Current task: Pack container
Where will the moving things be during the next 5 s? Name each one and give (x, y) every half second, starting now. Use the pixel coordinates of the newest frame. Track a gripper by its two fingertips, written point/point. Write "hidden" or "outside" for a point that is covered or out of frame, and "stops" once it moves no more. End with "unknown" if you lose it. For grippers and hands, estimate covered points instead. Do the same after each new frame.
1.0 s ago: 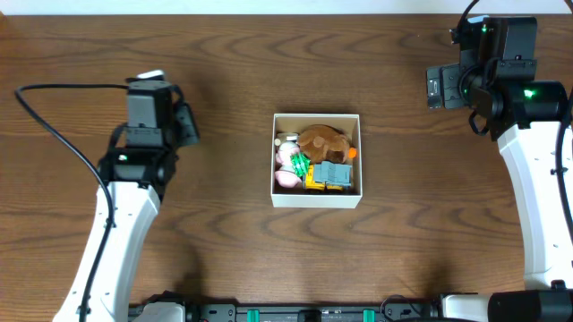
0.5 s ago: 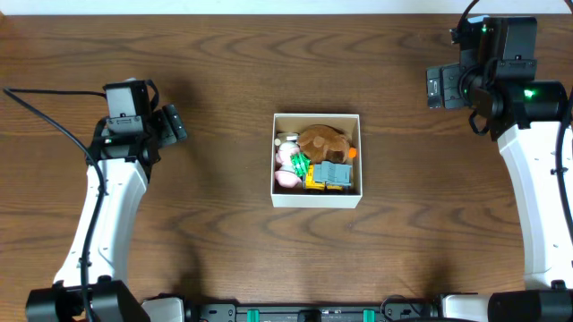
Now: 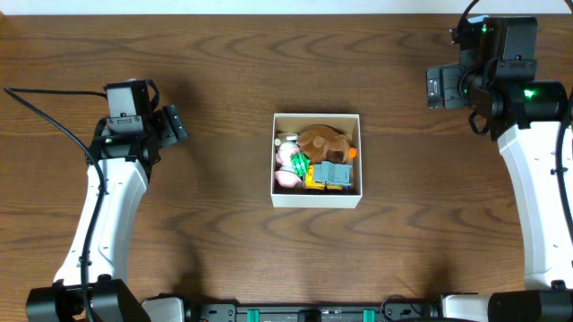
right gripper: (432, 89)/(491, 83) (436, 63)/(499, 58) (440, 38)/(507, 32) (432, 91)/(495, 84) (424, 144)/(484, 135) (417, 176)/(475, 169) (410, 191)/(461, 185) stops

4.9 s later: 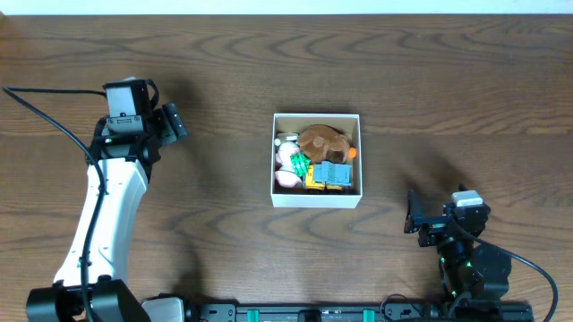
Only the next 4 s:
left gripper: (121, 126)/(175, 115) (79, 132)/(138, 117) (74, 188)/(132, 165) (93, 180)/(146, 159) (111, 180)/(162, 164) (129, 185)/(177, 170) (133, 186)/(182, 174) stops

